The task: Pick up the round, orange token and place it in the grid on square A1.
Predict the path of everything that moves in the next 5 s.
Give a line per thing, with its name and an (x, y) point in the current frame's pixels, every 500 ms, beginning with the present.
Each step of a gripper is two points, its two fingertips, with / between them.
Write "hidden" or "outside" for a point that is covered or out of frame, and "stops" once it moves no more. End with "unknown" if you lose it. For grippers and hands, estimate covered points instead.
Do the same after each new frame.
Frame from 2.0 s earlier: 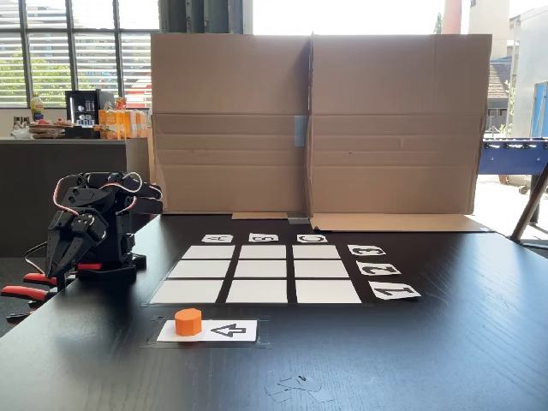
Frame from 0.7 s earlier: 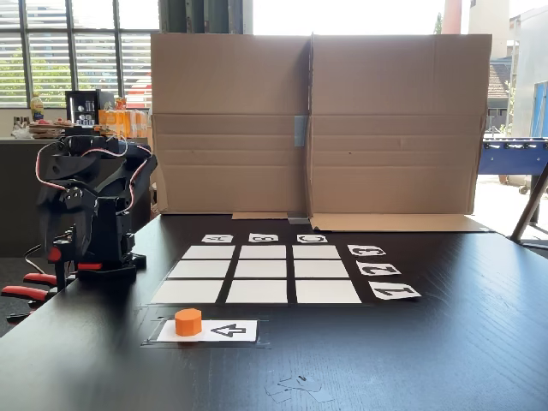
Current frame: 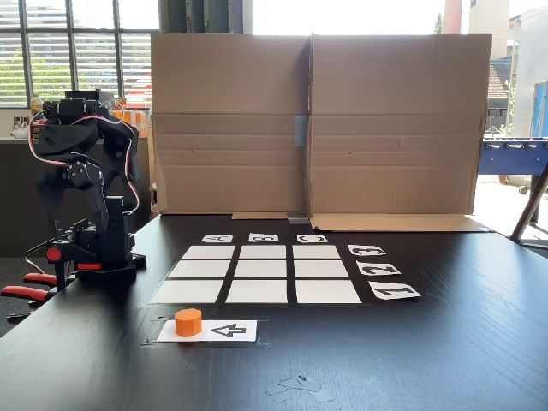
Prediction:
orange token: (188, 322) (188, 322) (188, 322) (188, 322) (188, 322) (188, 322) (188, 322) (185, 314) (176, 294) (168, 273) (164, 257)
black robot gripper: (60, 237)/(104, 233) (91, 255)/(144, 254) (128, 267)/(177, 259) (147, 280)/(197, 270) (159, 296)/(210, 285) (164, 312)/(216, 300) (167, 322)/(219, 309) (166, 319)/(216, 307) (158, 300)/(202, 291) (150, 281)/(189, 274) (148, 266)/(181, 260)

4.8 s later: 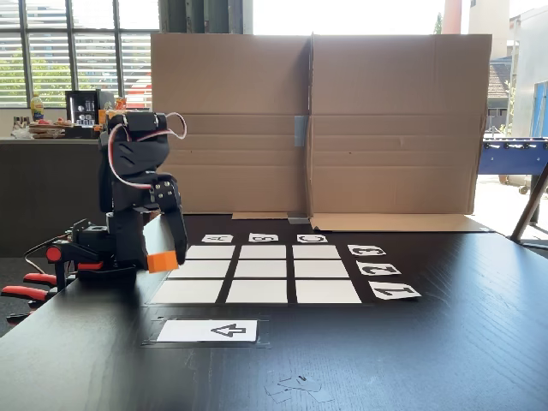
orange token: (163, 261) (167, 252) (171, 242) (175, 253) (180, 273) (184, 281) stops
black robot gripper: (146, 270)/(181, 265) (151, 259)/(182, 254) (157, 249)/(184, 243) (163, 260)/(188, 254) (168, 279)/(193, 274) (172, 288)/(197, 282) (173, 289)/(198, 283) (173, 289)/(210, 278) (165, 264)/(215, 244) (132, 225)/(171, 207) (67, 181)/(70, 182)

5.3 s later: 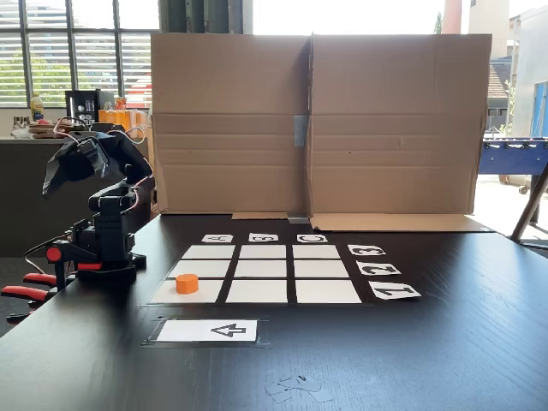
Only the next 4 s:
black robot gripper: (43, 196)/(47, 198) (46, 246)/(64, 244) (47, 274)/(68, 272) (47, 277)/(55, 276) (46, 277)/(51, 276) stops

